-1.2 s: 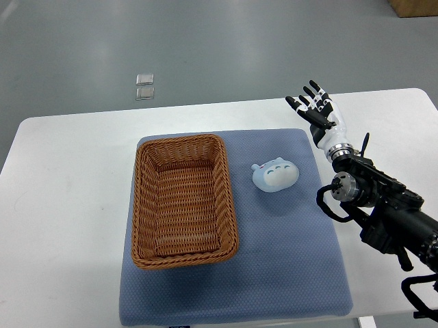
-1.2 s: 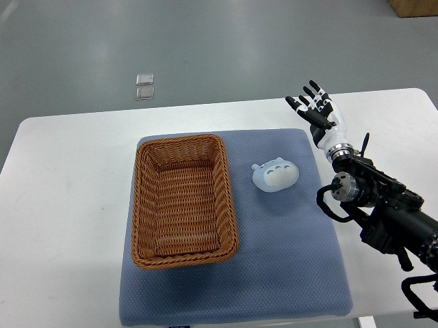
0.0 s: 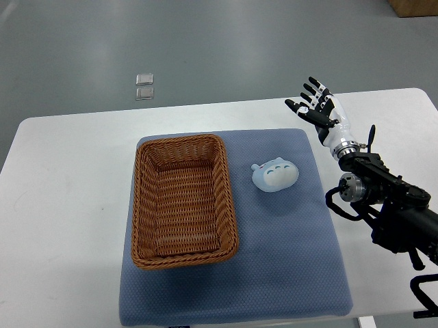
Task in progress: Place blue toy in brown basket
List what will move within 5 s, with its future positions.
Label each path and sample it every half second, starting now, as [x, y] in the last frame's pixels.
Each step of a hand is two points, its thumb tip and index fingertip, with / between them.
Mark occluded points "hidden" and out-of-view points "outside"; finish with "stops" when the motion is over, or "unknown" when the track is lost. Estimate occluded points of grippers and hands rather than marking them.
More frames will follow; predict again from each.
light blue plush toy: [276, 176] [276, 176] [276, 176] [276, 176] [276, 176] [275, 168] [273, 159] [227, 128] [176, 158] [190, 179] [196, 190]
five-fingered robot hand: [286, 101]/[300, 103] [276, 112]/[289, 105] [266, 130]/[273, 107] [266, 156]/[250, 114] [273, 188]/[243, 149] [278, 182]/[253, 151] [282, 167]/[267, 144] [237, 135]/[220, 111] [188, 162]/[159, 137] [193, 169]/[152, 130] [242, 119]/[242, 96]

